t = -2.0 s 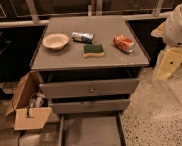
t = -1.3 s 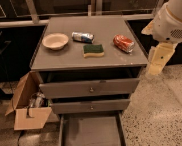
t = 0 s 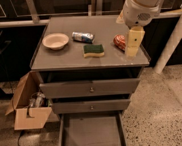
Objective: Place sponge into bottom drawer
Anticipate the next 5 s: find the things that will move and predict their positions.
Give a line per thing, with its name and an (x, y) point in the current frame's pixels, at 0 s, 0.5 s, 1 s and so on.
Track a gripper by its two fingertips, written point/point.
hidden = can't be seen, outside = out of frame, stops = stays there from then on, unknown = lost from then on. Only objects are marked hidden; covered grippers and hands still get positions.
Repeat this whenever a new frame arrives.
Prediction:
robot gripper with yellow fingers: (130, 59)/(117, 22) (120, 53)/(106, 17) (115, 50)/(103, 16) (113, 49)/(102, 18) (110, 50)/(101, 21) (107, 52)/(98, 24) (106, 54)/(97, 28) (105, 55)/(97, 29) (104, 57)/(97, 32) (104, 59)/(97, 35) (104, 61)/(97, 37)

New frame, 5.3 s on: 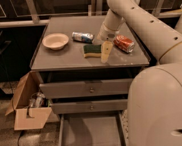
green and yellow sponge: (94, 51) (94, 51) (94, 51) (94, 51) (94, 51) (92, 52) (92, 52) (92, 51) (91, 48) (91, 41) (94, 39)
robot gripper with yellow fingers: (104, 62)/(97, 38) (104, 62)/(97, 38) (104, 62)/(97, 38) (103, 62)/(96, 39) (102, 62)/(96, 41) (100, 59)/(97, 45) (100, 58)/(97, 47) (100, 57)/(97, 46) (100, 54)/(97, 43) (100, 47)/(97, 35) (104, 46)/(102, 34)

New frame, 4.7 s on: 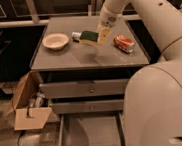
green and yellow sponge: (90, 38) (97, 41) (104, 49) (104, 57) (104, 64) (108, 77) (113, 95) (111, 99) (108, 107) (107, 112) (106, 115)
robot gripper with yellow fingers: (100, 44)/(97, 33) (106, 49)/(105, 37) (113, 58)/(113, 46) (114, 66)/(114, 53) (114, 74)/(115, 61) (118, 88)/(119, 74) (121, 106)/(124, 93) (120, 110)/(122, 97) (116, 118)/(119, 105) (114, 122)/(117, 110) (113, 126)/(116, 114)

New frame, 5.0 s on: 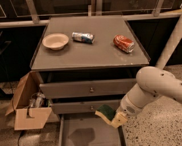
green and yellow sponge: (106, 115) (107, 122) (107, 125) (108, 131) (108, 136) (108, 140) (107, 142) (108, 144) (108, 144) (106, 142) (104, 139)
robot gripper with yellow fingers: (113, 126)/(116, 114) (113, 133)/(116, 122) (113, 136)/(116, 125) (112, 140)/(115, 130) (112, 145)/(115, 135) (111, 145)/(115, 139) (110, 145)/(114, 141) (111, 145)/(114, 142) (111, 145)/(114, 143) (108, 145)/(111, 140) (105, 144)/(109, 137)

